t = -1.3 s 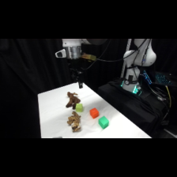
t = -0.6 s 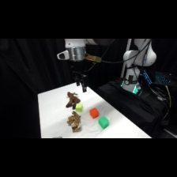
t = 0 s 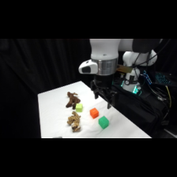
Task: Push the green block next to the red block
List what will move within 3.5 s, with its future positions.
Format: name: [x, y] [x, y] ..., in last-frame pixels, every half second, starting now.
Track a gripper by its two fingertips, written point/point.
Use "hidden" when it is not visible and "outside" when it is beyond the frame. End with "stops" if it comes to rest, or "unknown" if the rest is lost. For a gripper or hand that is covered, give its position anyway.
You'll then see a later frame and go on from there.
green block: [104, 122] [104, 122] [104, 122] [103, 122] [102, 121] [100, 119] [96, 116] [93, 114]
red block: [94, 113] [94, 113] [94, 113] [94, 113] [94, 113] [93, 112] [91, 110] [90, 109]
robot gripper: [96, 98]/[108, 108] [107, 114]/[122, 126] [112, 125]/[126, 138] [109, 126]/[121, 138] [105, 125]/[115, 136] [100, 119]/[109, 129] [95, 110]/[103, 119] [89, 102]/[96, 110]

